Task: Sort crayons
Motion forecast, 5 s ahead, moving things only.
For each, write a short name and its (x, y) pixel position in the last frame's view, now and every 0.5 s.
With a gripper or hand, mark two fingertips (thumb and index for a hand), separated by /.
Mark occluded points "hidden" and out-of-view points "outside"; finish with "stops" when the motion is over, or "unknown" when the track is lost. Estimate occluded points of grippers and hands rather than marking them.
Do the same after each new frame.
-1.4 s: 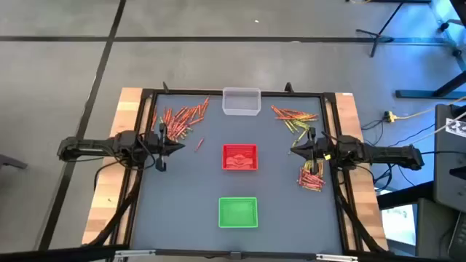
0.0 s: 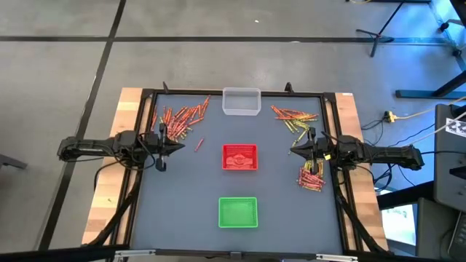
robot's left gripper: (185, 146)/(185, 146) (185, 146)/(185, 146) (185, 146)/(185, 146) (180, 140)/(180, 140) (177, 127)/(177, 127) (175, 126)/(175, 126) (177, 128)/(177, 128) (180, 130)/(180, 130) (178, 129)/(178, 129) stops
robot's right gripper: (290, 150)/(290, 150) (290, 150)/(290, 150) (290, 150)/(290, 150) (293, 145)/(293, 145) (298, 124)/(298, 123) (287, 112)/(287, 112) (282, 116)/(283, 112) (278, 121)/(280, 114) (277, 122)/(278, 116) (279, 117)/(279, 117) (272, 108)/(272, 107)

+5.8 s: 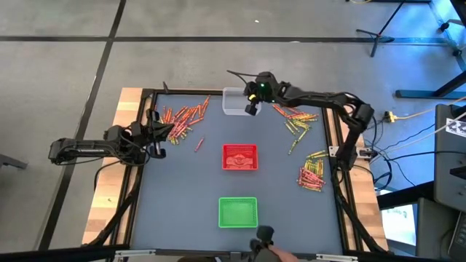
robot's right gripper: (244, 95)/(245, 94) (243, 98)/(243, 98) (241, 105)/(243, 100) (258, 101)/(261, 94) (276, 104)/(280, 98) (276, 111)/(279, 108) (275, 112)/(278, 109) (276, 116)/(278, 113) (277, 115)/(277, 114) (269, 97)/(270, 97) (244, 92)/(245, 91)

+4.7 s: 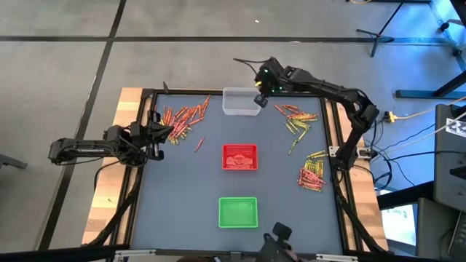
operator's hand: outside (269, 256)/(266, 248) (268, 255)/(264, 246) (270, 254)/(267, 245) (289, 258)/(288, 251) (300, 261)/(301, 255) outside outside outside outside (270, 257)/(267, 250)
robot's right gripper: (258, 90)/(258, 89) (243, 99)/(243, 98) (243, 106)/(243, 105) (244, 104)/(246, 99) (261, 101)/(264, 96) (272, 107)/(275, 102) (272, 109)/(276, 105) (277, 109)/(280, 105) (276, 109)/(277, 109) (266, 97)/(267, 96) (243, 98)/(244, 97)

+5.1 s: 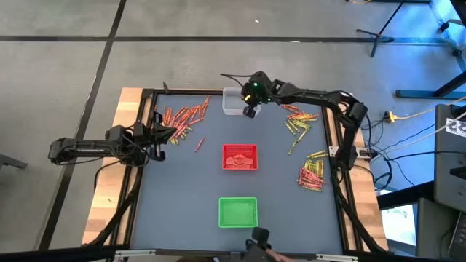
yellow-green crayon: (290, 128) (290, 128) (290, 128) (290, 128) (290, 128) (290, 128) (288, 130) (286, 134) (284, 138) stops
operator's hand: (270, 257)/(267, 250) (270, 255)/(267, 245) (273, 255)/(270, 247) (295, 257)/(295, 248) outside outside outside outside (296, 258)/(294, 250) (285, 258)/(282, 251) (274, 256)/(271, 248)
robot's right gripper: (243, 100)/(243, 99) (243, 103)/(244, 101) (245, 101)/(247, 96) (265, 101)/(268, 96) (282, 105)/(285, 101) (286, 110)/(289, 106) (285, 112)/(287, 110) (285, 108)/(285, 108) (269, 95)/(269, 94) (249, 88)/(249, 88) (244, 100)/(244, 99)

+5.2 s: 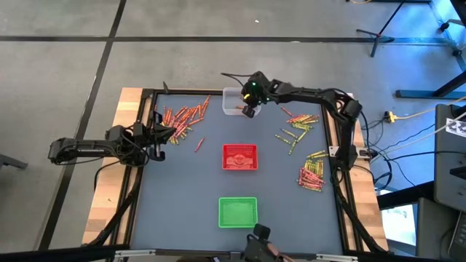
orange crayon: (287, 112) (286, 113) (285, 113) hidden hidden hidden hidden hidden hidden hidden (249, 100)
operator's hand: (272, 255)/(269, 245) (287, 257)/(285, 248) outside outside outside outside outside (267, 257)/(263, 249) (266, 258)/(263, 250) (267, 255)/(264, 247) outside
robot's right gripper: (244, 102)/(245, 100) (252, 101)/(255, 95) (277, 104)/(280, 99) (283, 112)/(287, 108) (282, 115)/(285, 112) (281, 110)/(281, 109) (263, 93)/(263, 93) (240, 100)/(241, 99) (240, 104)/(240, 104) (240, 103)/(242, 99) (263, 103)/(265, 98)

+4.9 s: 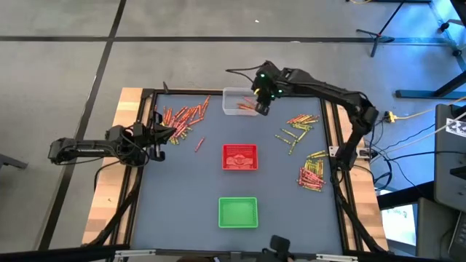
orange crayon: (293, 119) (293, 119) hidden hidden (293, 119) (293, 119) (293, 120) (289, 121) (287, 122) (283, 116) (271, 102)
robot's right gripper: (259, 101)/(261, 96) (278, 112)/(280, 108) (295, 117)/(296, 112) (294, 118)/(294, 113) (297, 121)/(296, 117) (295, 123)/(295, 118) (294, 123)/(293, 118) (291, 126)/(291, 122) (289, 124)/(289, 124) (292, 118)/(292, 117) (274, 100)/(274, 99)

